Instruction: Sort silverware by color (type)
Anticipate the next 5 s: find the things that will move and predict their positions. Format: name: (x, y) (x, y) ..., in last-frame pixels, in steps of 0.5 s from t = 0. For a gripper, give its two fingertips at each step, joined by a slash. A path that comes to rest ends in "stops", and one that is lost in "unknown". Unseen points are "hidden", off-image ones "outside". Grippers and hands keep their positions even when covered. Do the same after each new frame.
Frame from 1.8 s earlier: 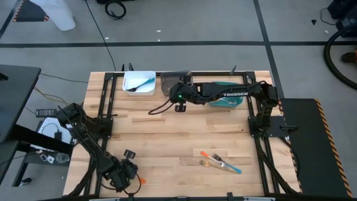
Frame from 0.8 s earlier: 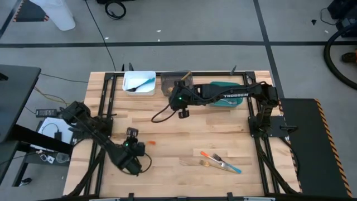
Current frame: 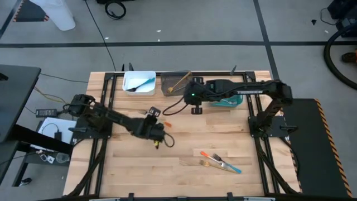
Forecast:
orange-handled fork: (160, 119) (174, 109) (178, 104) (182, 99) (183, 95) (183, 94) (183, 94) (183, 94) (183, 94) (186, 93) (195, 90)
robot's left gripper: (154, 117)/(154, 117) (168, 106)/(168, 107) (176, 96)/(176, 97) (181, 92)/(181, 92) (182, 91)/(182, 91) (183, 89)/(182, 89) (184, 88)/(183, 88) (184, 87)/(184, 87) (187, 89)/(186, 92) (186, 92)/(184, 95) (188, 100)/(187, 104)
robot's right gripper: (189, 99)/(189, 94) (196, 98)/(197, 93) (195, 99)/(196, 95) (189, 97)/(190, 93) (185, 95)/(186, 91) (183, 96)/(185, 92) (184, 94)/(186, 91) (185, 92)/(185, 91) (186, 93)/(186, 93) (188, 92)/(188, 92) (198, 90)/(198, 90)

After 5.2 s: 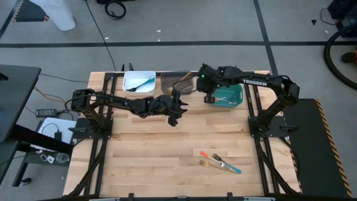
orange-handled fork: (200, 89) (211, 88) (218, 86) (225, 84) (225, 84) (225, 88) (223, 93) (222, 94) stops
robot's left gripper: (188, 104)/(187, 109) (185, 108)/(185, 113) (185, 112)/(184, 117) (184, 116)/(183, 121) stops
robot's right gripper: (202, 90)/(202, 90) (218, 88)/(218, 88) (224, 87)/(224, 87) (231, 85)/(230, 85) (231, 84)/(231, 84) (228, 87)/(228, 87) (228, 92)/(228, 92) (227, 95)/(226, 94) stops

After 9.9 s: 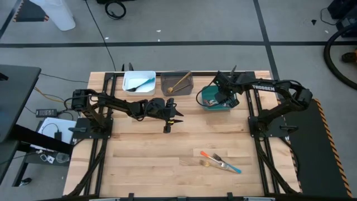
robot's left gripper: (184, 116)/(183, 121) (184, 116)/(183, 121) (183, 116)/(183, 121) (183, 117)/(183, 121) (182, 119)/(182, 124) (181, 126)/(181, 130) stops
robot's right gripper: (222, 97)/(221, 95) (221, 97)/(219, 94) (217, 101)/(216, 98) (213, 113)/(213, 110) (213, 130)/(214, 127) (217, 146)/(218, 143) (220, 156)/(222, 153) (223, 163)/(224, 160) (224, 163)/(225, 161) (225, 163)/(225, 163) (228, 157)/(228, 157)

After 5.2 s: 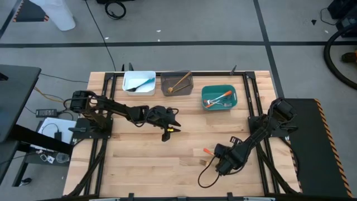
blue-handled fork: hidden hidden (211, 133) (201, 122) (196, 115) (193, 112) (192, 110) (192, 108) (191, 110) stops
robot's left gripper: (181, 126)/(181, 131) (179, 120)/(178, 125) (176, 119)/(175, 124) (174, 119)/(173, 124) (175, 120)/(175, 125) (176, 121)/(176, 125) (180, 118)/(179, 123) (182, 110)/(184, 115) (190, 110)/(191, 115) (192, 112)/(193, 117) (193, 114)/(193, 117)
robot's right gripper: (228, 155)/(228, 155) (222, 144)/(222, 144) (207, 132)/(207, 132) (196, 122)/(196, 122) (191, 116)/(191, 116) (189, 112)/(189, 112) (190, 110)/(190, 110) (191, 107)/(191, 107) (190, 110)/(190, 109) (190, 112)/(190, 111) (190, 114)/(190, 114)

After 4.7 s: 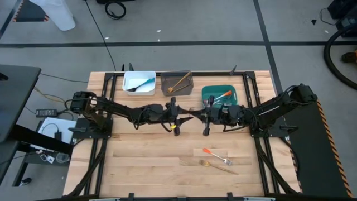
blue-handled fork: (191, 112) (190, 112) (189, 111) (181, 104) (174, 98) (161, 86) (151, 76) (146, 77) (144, 80) (143, 82) (142, 83)
robot's left gripper: (192, 113)/(193, 117) (193, 116)/(193, 117) (191, 114)/(192, 114) (188, 106)/(188, 107) (180, 102)/(180, 102) (165, 86)/(165, 87) (152, 76)/(152, 76) (145, 75)/(145, 76) (137, 82)/(138, 83) (136, 86)/(136, 87) (136, 87)/(138, 89)

